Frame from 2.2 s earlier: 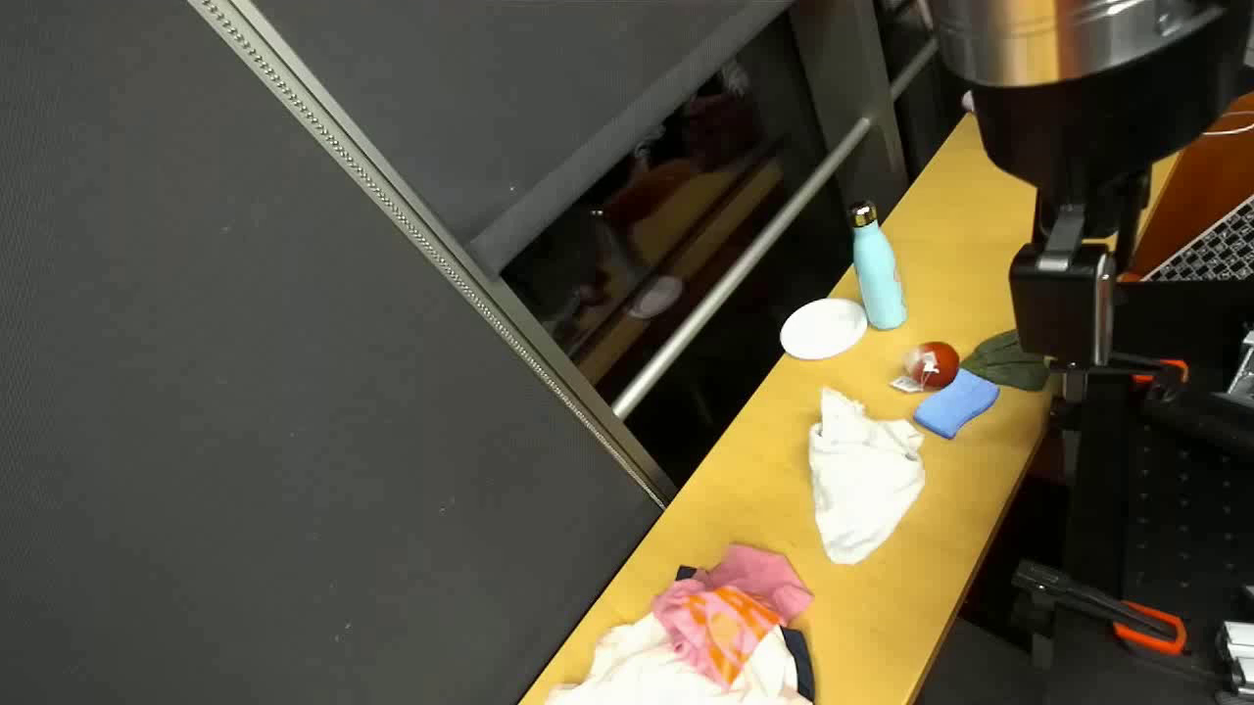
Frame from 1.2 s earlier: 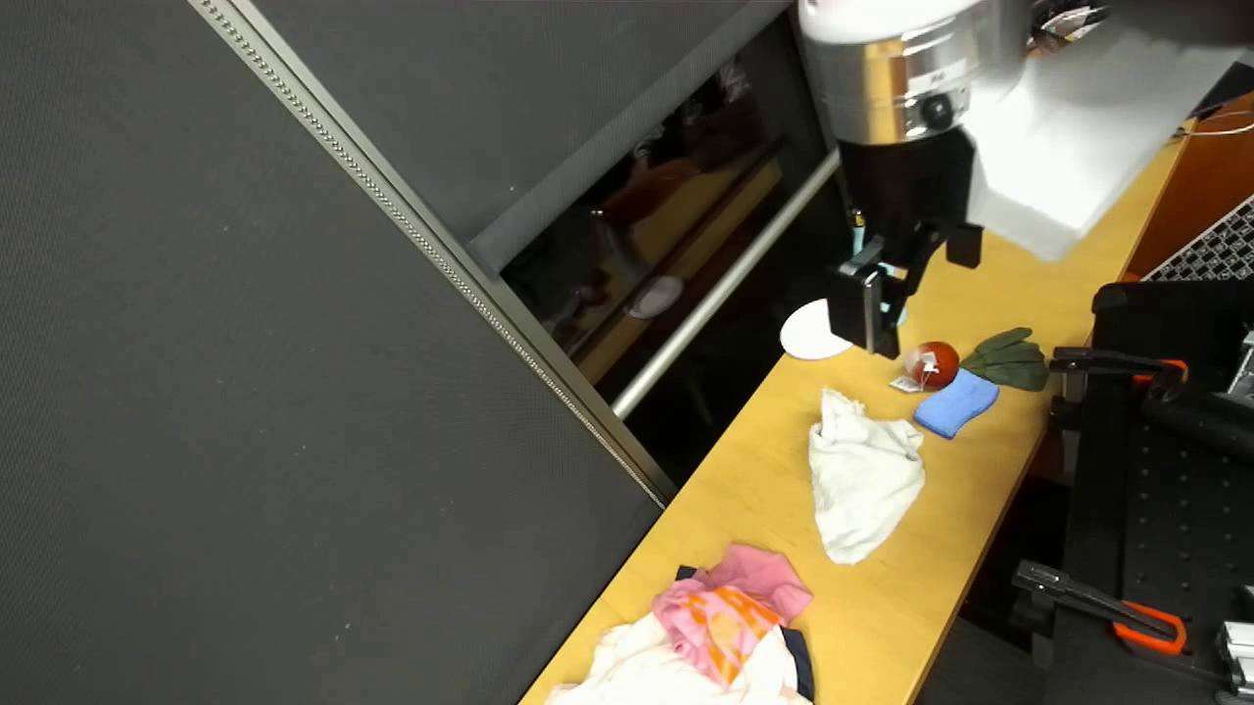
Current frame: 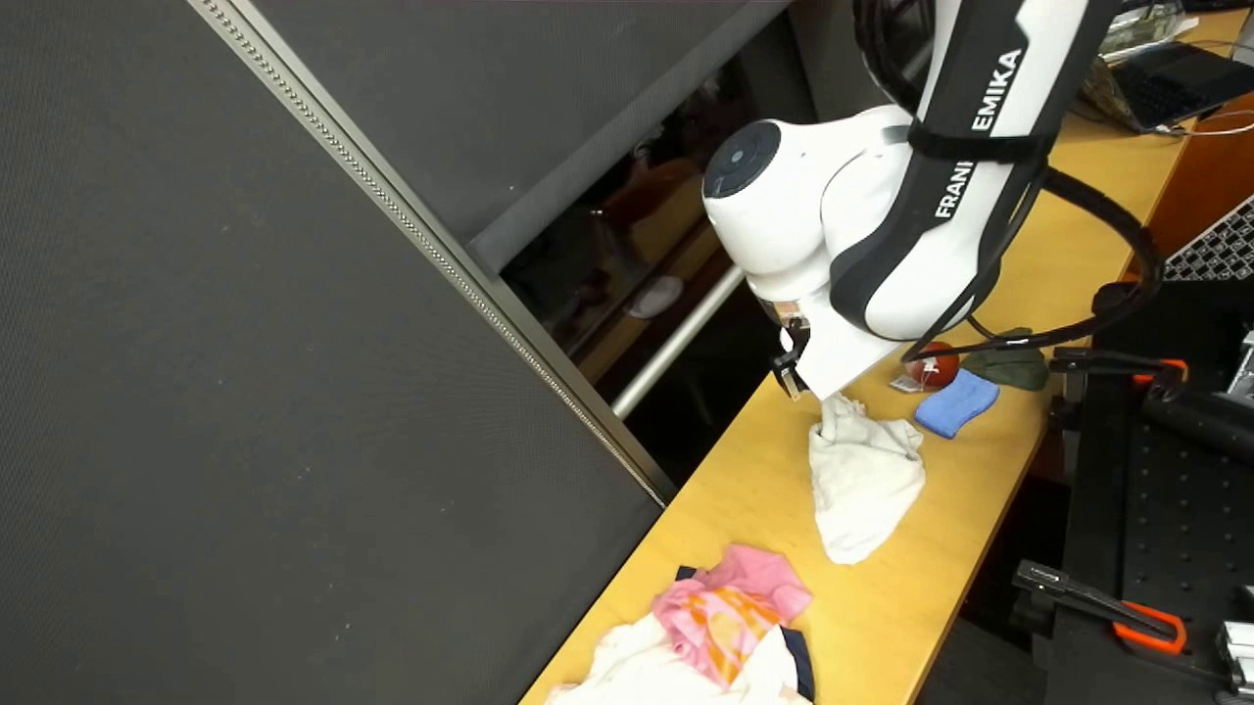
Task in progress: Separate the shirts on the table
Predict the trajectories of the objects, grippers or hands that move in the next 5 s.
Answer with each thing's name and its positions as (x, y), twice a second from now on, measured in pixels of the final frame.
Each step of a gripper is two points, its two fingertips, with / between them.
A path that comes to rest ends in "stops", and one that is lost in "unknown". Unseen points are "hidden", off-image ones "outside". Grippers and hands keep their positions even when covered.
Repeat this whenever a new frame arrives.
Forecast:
small white cloth: (862, 474) (862, 474) (862, 474) (862, 474) (862, 479) (869, 453) (883, 411) (897, 373) stops
red ball with tag: (933, 364) (933, 364) (933, 364) (933, 364) (933, 364) (934, 364) (947, 351) (968, 328) stops
blue sponge: (956, 403) (956, 403) (956, 403) (956, 403) (956, 403) (957, 402) (970, 386) (988, 361) stops
dark green fabric leaves: (1007, 360) (1007, 360) (1007, 360) (1007, 360) (1007, 360) (1007, 360) (1020, 346) (1041, 324) stops
gripper: (877, 346)/(820, 389) (839, 391)/(777, 424) (850, 437)/(790, 461) (858, 433)/(803, 451) (851, 456)/(801, 475) (849, 452)/(825, 461) (870, 399)/(868, 399) (892, 358)/(890, 359) (901, 347)/(873, 356) (891, 368)/(837, 382) (816, 404)/(759, 410)

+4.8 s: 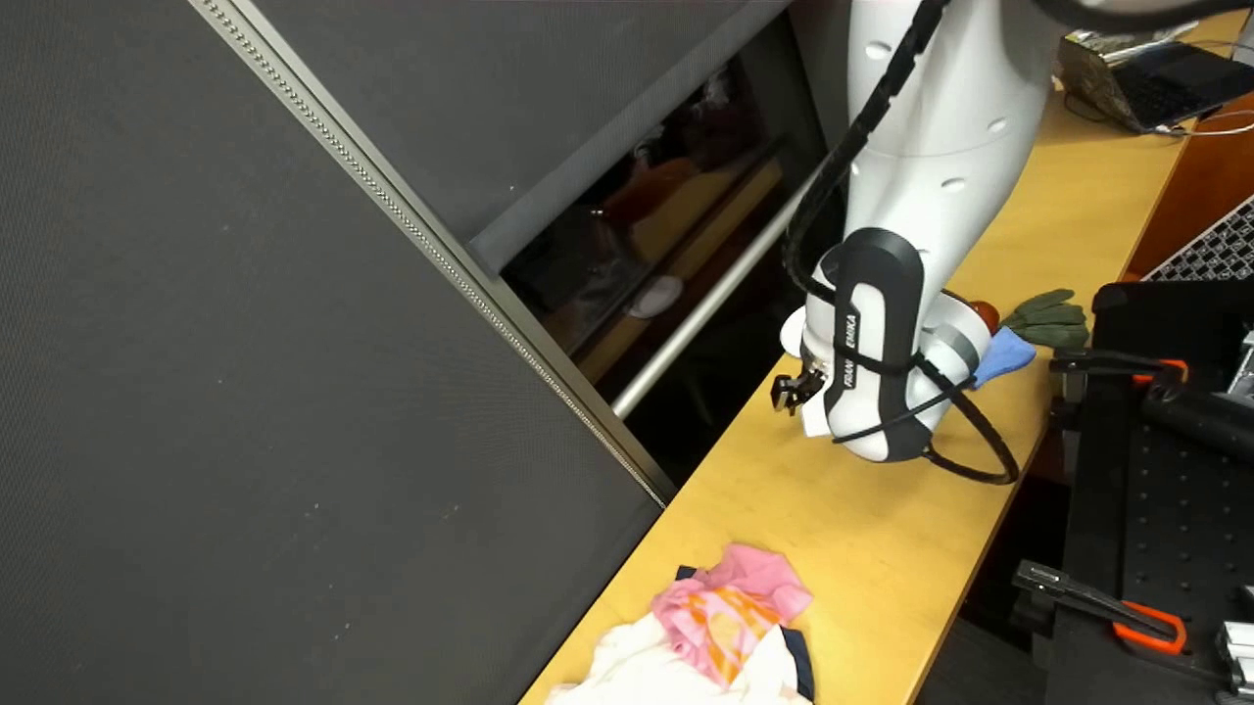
pink shirt with orange lettering: (731, 611) (731, 611) (731, 611) (731, 611) (731, 611) (731, 611) (731, 611) (732, 612) (735, 615) (735, 606) (764, 580)
gripper: (851, 399)/(795, 409) (776, 418)/(720, 421) (762, 456)/(708, 469) (759, 473)/(707, 492) (727, 493)/(675, 513) (697, 549)/(646, 573) (686, 581)/(634, 610) (690, 588)/(648, 613) (678, 606)/(665, 615) (684, 600)/(680, 602) (712, 508)/(709, 510)

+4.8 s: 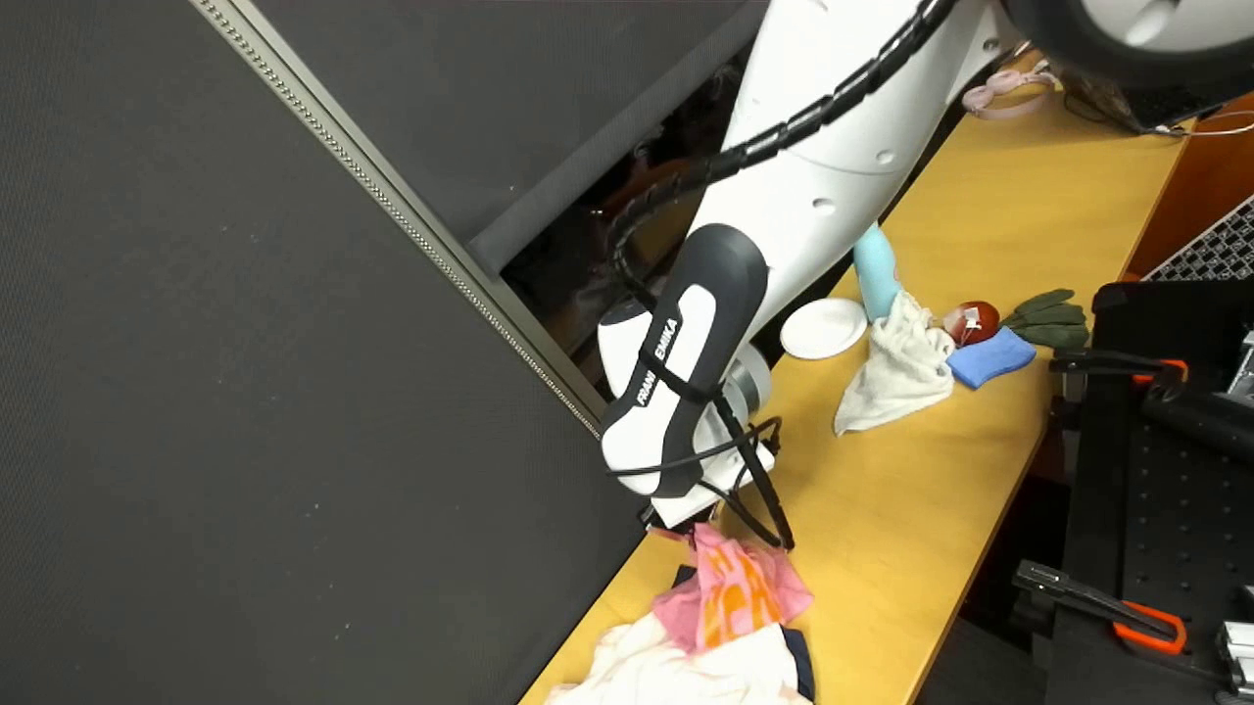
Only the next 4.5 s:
pink shirt with orange lettering: (733, 591) (811, 563) (888, 542) (936, 550) (894, 517) (877, 534) (841, 526) (829, 527) stops
gripper: (701, 544)/(698, 546) (735, 488)/(732, 491) (830, 477)/(826, 480) (876, 415)/(872, 419) (800, 421)/(797, 423) (752, 451)/(749, 453) (715, 430)/(711, 435) (736, 419)/(710, 443) (748, 412)/(704, 441) (708, 406)/(656, 430)

